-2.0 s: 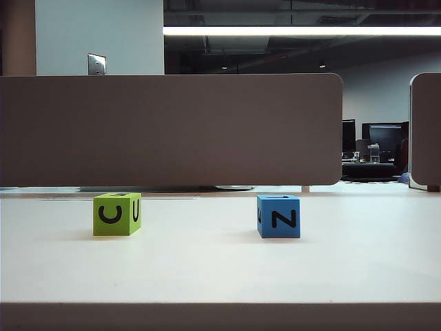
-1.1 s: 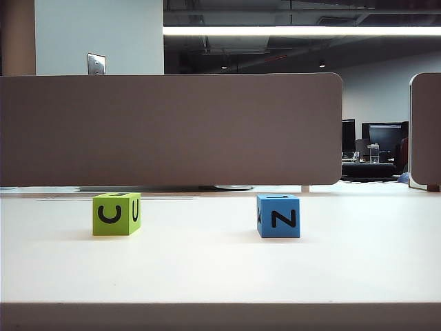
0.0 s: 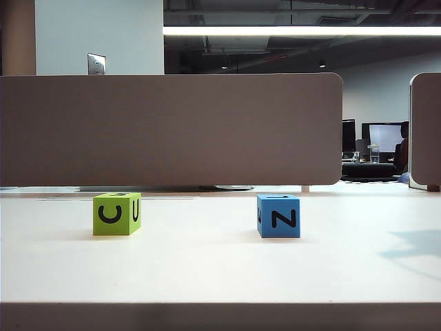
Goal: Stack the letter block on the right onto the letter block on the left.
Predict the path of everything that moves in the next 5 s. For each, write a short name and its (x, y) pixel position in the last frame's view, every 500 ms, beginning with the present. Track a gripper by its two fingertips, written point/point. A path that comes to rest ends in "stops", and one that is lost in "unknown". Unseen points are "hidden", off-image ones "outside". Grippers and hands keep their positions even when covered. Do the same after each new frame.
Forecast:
blue letter block: (278, 216) (278, 216) (278, 216) (278, 216) (279, 216) (279, 213) (224, 148) (145, 145) (119, 164) (122, 173) (123, 177)
robot's left gripper: outside (22, 23)/(22, 23) (28, 48)/(28, 48) (35, 58)/(35, 58) (38, 58)/(38, 58) (41, 41)/(41, 41) (42, 29)/(42, 29) outside outside stops
robot's right gripper: (396, 14)/(397, 14) (288, 75)/(301, 81) (244, 118)/(292, 139) (254, 196)/(307, 196) (260, 216)/(298, 216) (263, 214)/(292, 215) (210, 136)/(234, 141) (125, 127)/(152, 133) (102, 162)/(131, 162) (105, 172)/(134, 172) (97, 173)/(144, 173)

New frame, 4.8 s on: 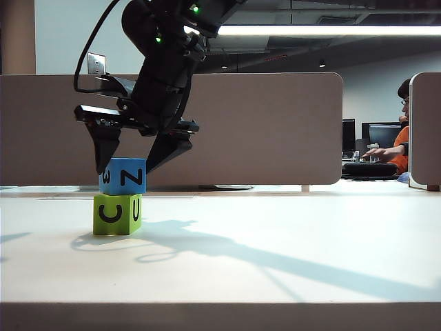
robot's left gripper: outside outside outside (0, 34)/(0, 34) outside (9, 118)/(9, 118) outside outside outside outside outside
robot's right gripper: (97, 174)/(144, 173) (114, 98)/(143, 104) outside outside outside outside outside outside outside outside outside

